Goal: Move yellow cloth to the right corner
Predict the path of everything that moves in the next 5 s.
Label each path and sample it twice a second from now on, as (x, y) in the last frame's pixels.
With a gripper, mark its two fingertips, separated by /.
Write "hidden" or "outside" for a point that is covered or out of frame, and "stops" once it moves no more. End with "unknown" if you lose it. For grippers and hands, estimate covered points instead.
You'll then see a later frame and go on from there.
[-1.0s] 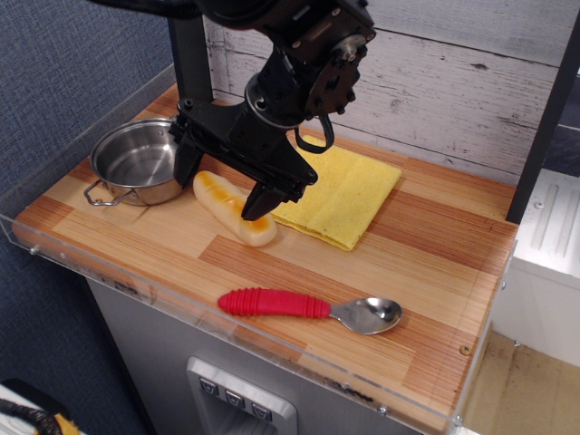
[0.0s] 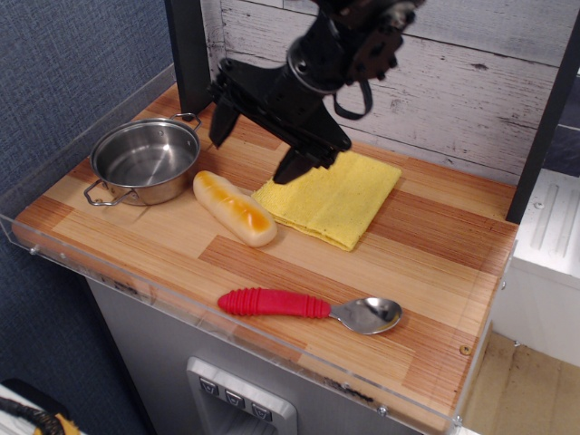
black robot gripper: (217, 146)/(279, 182) (222, 124)/(285, 152) (215, 130)/(275, 153) (201, 143)/(256, 163) (206, 137)/(260, 158) (222, 126)/(279, 145) (239, 115)/(298, 133) (277, 127)/(334, 151) (281, 143)/(335, 169) (287, 173)/(337, 199) (297, 179)/(346, 203)

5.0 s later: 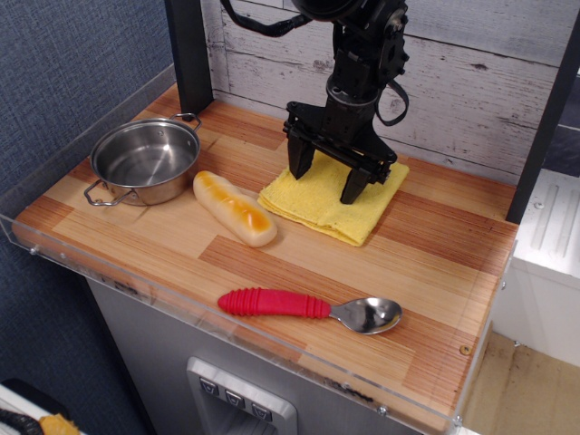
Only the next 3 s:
yellow cloth: (336, 188) (342, 187) (368, 190) (396, 200) (415, 208) (427, 213) (430, 215)
black robot gripper: (297, 179)/(346, 203) (303, 179)/(353, 201) (331, 174)/(377, 204) (359, 181)/(404, 215) (378, 186)/(423, 222) (391, 190)/(435, 228) (395, 191)/(439, 229)

